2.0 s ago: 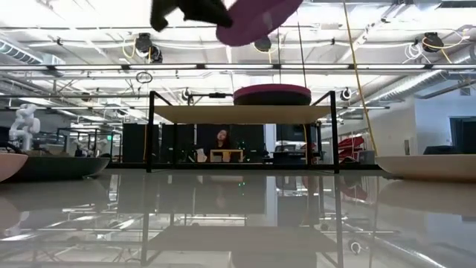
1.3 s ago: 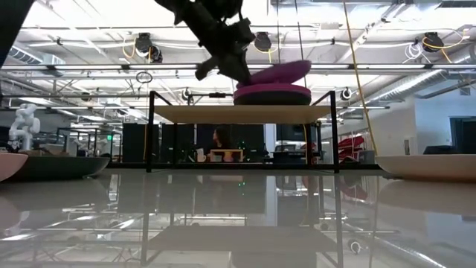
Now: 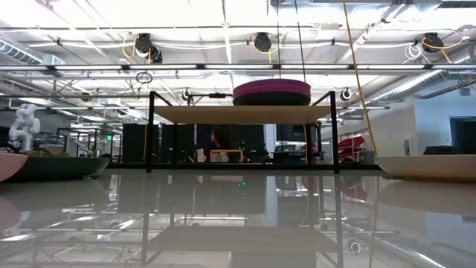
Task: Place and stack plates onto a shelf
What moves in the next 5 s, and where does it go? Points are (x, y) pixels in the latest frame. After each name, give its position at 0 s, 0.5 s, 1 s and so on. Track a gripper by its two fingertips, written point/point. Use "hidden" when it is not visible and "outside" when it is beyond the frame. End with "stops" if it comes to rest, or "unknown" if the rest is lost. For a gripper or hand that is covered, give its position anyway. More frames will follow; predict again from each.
cream plate: (440, 167) (440, 167) (440, 167) (440, 167) (440, 167) (434, 165) (405, 150) (335, 89) (256, 15) (223, 33) (199, 74)
robot's left gripper: outside outside outside (164, 11)/(161, 1) (164, 12)/(162, 3) (164, 16)/(162, 6) (164, 16)/(162, 6) (164, 12)/(162, 3) (164, 6)/outside outside outside
robot's right gripper: outside outside (305, 2)/(305, 12) (370, 95)/(371, 103) (394, 142)/(398, 146) (403, 166)/(404, 167) (398, 155)/(398, 155) (317, 14)/(317, 14) outside outside (192, 53)/(192, 53)

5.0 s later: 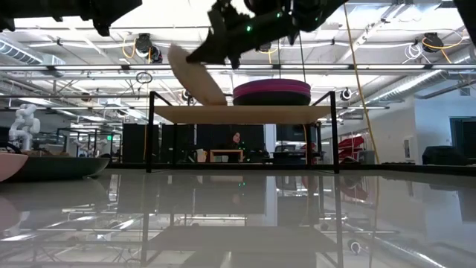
cream plate: (197, 77) (205, 87) (201, 95) stops
dark green plate: (51, 168) (51, 168) (51, 168) (51, 168) (51, 168) (49, 168) (46, 165) (71, 150) (157, 125) (172, 112) (187, 99)
robot's left gripper: outside (142, 0)/outside (142, 2)/outside (145, 10)/(140, 0) (142, 86)/(143, 79) (94, 153)/(99, 154) (83, 164)/(88, 169) (90, 176)/(91, 178) (134, 93)/(134, 93) (170, 52)/(170, 52) (177, 80)/(177, 80)
robot's right gripper: (192, 57)/(192, 57) (196, 71)/(196, 72) (196, 73)/(200, 75) (203, 8)/(206, 13) outside outside outside outside outside outside outside

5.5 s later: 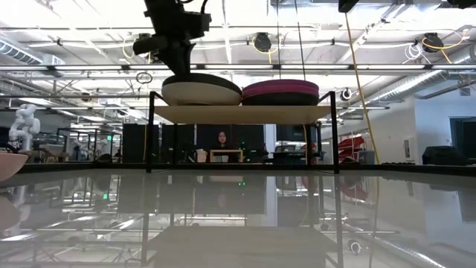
robot's left gripper: (188, 80)/(186, 82) (186, 65)/(181, 68) (181, 16)/(178, 17) outside (169, 8)/outside (168, 8)/outside (168, 9)/outside (167, 12)/(162, 0) stops
robot's right gripper: outside outside outside outside outside (428, 99)/(415, 109) outside/(467, 159) outside/(470, 151) outside outside outside

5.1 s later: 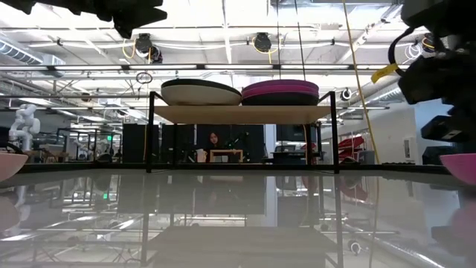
magenta plate: (469, 168) (405, 80) (242, 15) (210, 23) (206, 50) (203, 73) (202, 78) (202, 83) stops
robot's left gripper: (167, 14)/(162, 2) (167, 10)/(162, 0) outside outside outside outside outside outside (166, 5)/outside (150, 50)/(137, 43) (53, 137)/(13, 128)
robot's right gripper: outside (372, 111)/(372, 111) (267, 27)/(267, 27) (242, 39)/(242, 39) (233, 69)/(233, 69) (232, 79)/(233, 79) (230, 74)/(236, 80) (245, 2)/(249, 11) outside outside outside

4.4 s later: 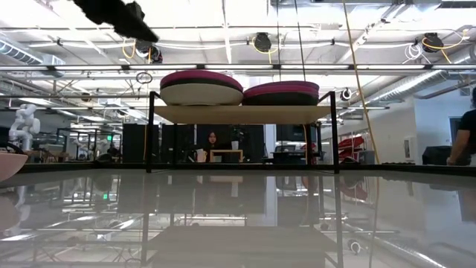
light pink plate: (7, 166) (7, 166) (7, 166) (13, 168) (39, 120) (153, 53) (212, 46) (208, 73) (204, 83) stops
robot's left gripper: (158, 39)/(149, 32) (61, 131)/(25, 122) (46, 157)/outside (30, 186)/outside (64, 130)/(64, 130) (192, 24)/(192, 24) (189, 55)/(189, 55) (185, 73)/(186, 72) (184, 75)/(188, 70) (176, 70)/(180, 66) outside
robot's right gripper: outside outside outside outside outside outside outside outside outside outside outside/(330, 2)

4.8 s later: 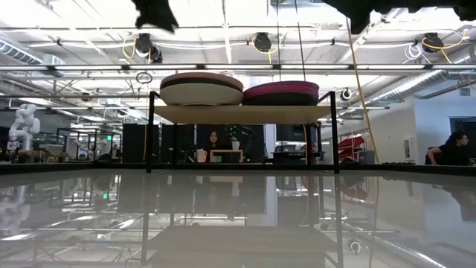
robot's left gripper: (175, 34)/(178, 29) outside outside (121, 5)/outside (129, 44)/(124, 36) (132, 66)/(129, 59) stops
robot's right gripper: outside outside/(347, 5) outside outside/(377, 12) (378, 37)/(369, 47) stops

